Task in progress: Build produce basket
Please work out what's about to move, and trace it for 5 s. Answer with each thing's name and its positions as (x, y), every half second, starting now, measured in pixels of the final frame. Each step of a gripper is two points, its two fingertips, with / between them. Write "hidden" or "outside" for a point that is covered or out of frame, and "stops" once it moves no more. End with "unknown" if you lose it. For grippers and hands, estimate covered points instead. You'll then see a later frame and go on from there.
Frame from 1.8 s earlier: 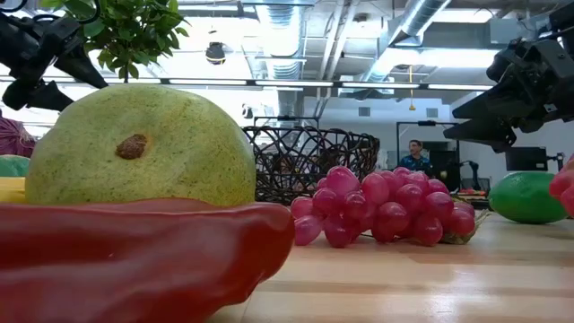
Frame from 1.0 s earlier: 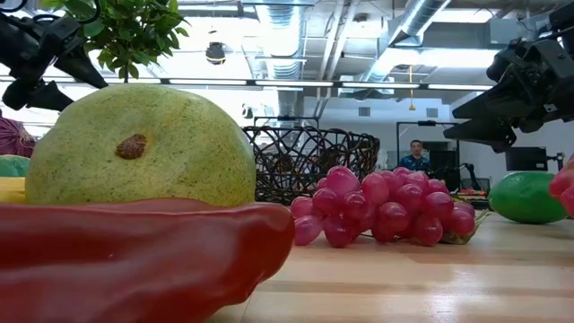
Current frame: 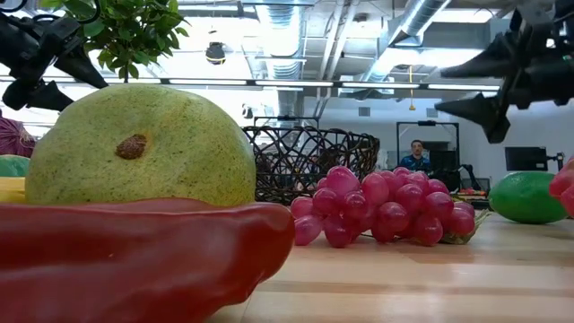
robot's left gripper: (89, 114)/(109, 93) (92, 111)/(112, 89) outside (146, 2)/outside (181, 10)/outside (183, 32)/outside (168, 29)/outside (162, 25)/outside (162, 26)/outside (164, 32)/outside (164, 39)/outside
robot's right gripper: (438, 71)/(433, 104) (435, 68)/(431, 102) (435, 56)/(430, 92) (437, 32)/(429, 69) (417, 26)/(422, 50) (412, 62)/(425, 75) (406, 84)/(419, 104) (387, 33)/(395, 69) (389, 63)/(400, 90) (391, 75)/(404, 99) (390, 76)/(404, 100)

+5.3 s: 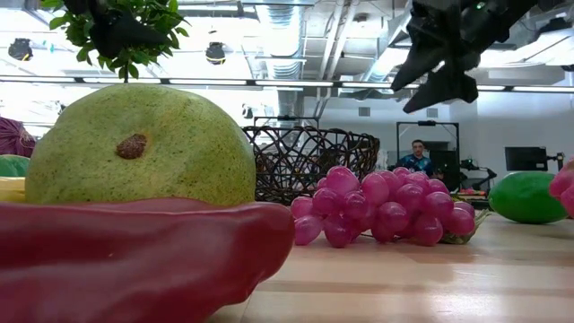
green lime: (529, 197) (529, 197) (529, 197) (529, 197) (529, 197) (529, 197) (513, 188) (431, 107) (372, 28) hidden hidden
robot's left gripper: (165, 43)/outside (168, 33)/outside (164, 20)/outside (162, 24)/outside (162, 25)/outside (161, 26)/outside (161, 27)/outside stops
robot's right gripper: (389, 92)/(403, 113) (382, 81)/(395, 102) (445, 113)/(461, 120) (528, 141)/(530, 140) (540, 174)/(536, 168) (536, 196)/(533, 189) (517, 185)/(520, 182) (426, 96)/(432, 105) outside outside (312, 82)/(325, 92)

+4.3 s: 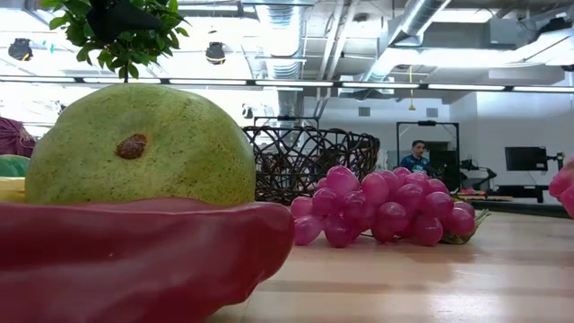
pink dragon fruit: (572, 187) (572, 187) (572, 187) (572, 187) (572, 187) (572, 187) (572, 187) (572, 187) (571, 189) (559, 182) (532, 161)
robot's right gripper: outside (317, 4)/(326, 25) (310, 140)/(323, 143) (314, 174)/(326, 171) (316, 173)/(331, 167) (368, 86)/(381, 92) outside/(514, 19) outside outside outside outside

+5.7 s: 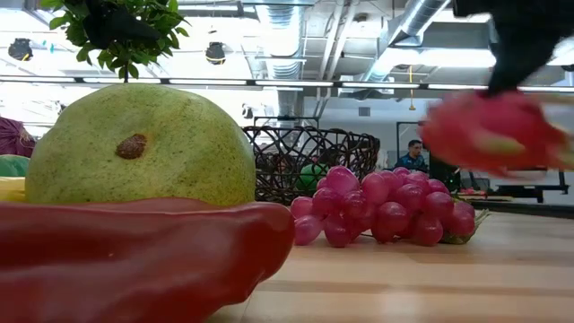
pink dragon fruit: (495, 133) hidden hidden hidden hidden (299, 141) (294, 150) (287, 162) (283, 169) stops
robot's left gripper: (159, 38)/outside (159, 38)/outside (159, 39)/outside (159, 39)/outside (157, 42)/(152, 0) (157, 43)/(153, 2) (157, 43)/(153, 1) (157, 43)/(152, 1) (154, 48)/(150, 7) stops
robot's right gripper: (473, 88)/(474, 93) outside outside (307, 2)/(309, 10) (291, 98)/(293, 101) (304, 121)/(306, 122) (312, 130)/(316, 131) (325, 91)/(328, 99) (475, 29)/(454, 67) outside outside

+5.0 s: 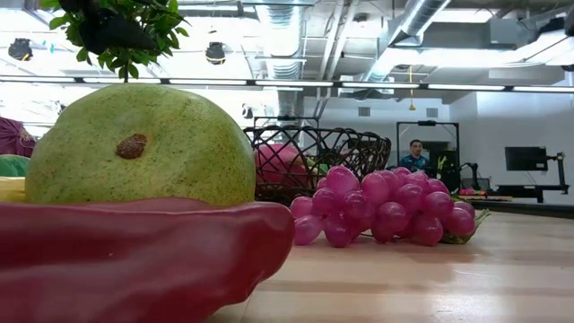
red pomegranate: hidden hidden hidden (561, 170) hidden hidden hidden (343, 139) (347, 161) (338, 175) (338, 175)
robot's left gripper: (154, 48)/(151, 8) (154, 50)/(150, 11) (153, 50)/(150, 12) (153, 50)/(150, 11) (153, 50)/(150, 11) (153, 51)/(149, 13) (153, 52)/(151, 14) (152, 55)/(152, 17) stops
robot's right gripper: outside outside outside outside/(452, 20) outside outside (326, 58)/(341, 68) (337, 143)/(351, 144) (336, 143)/(353, 144) (348, 118)/(361, 124) (489, 20)/(496, 48)

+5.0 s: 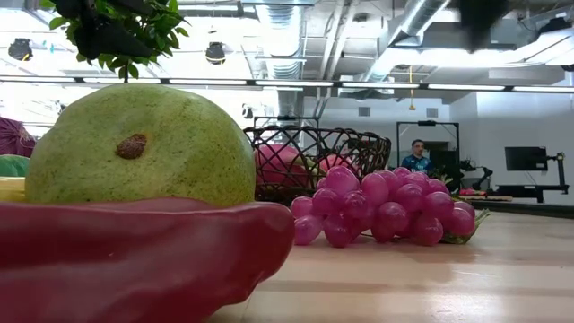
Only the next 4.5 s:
robot's right gripper: (489, 20)/(496, 48) outside outside outside outside outside outside outside outside (269, 55)/(285, 73)

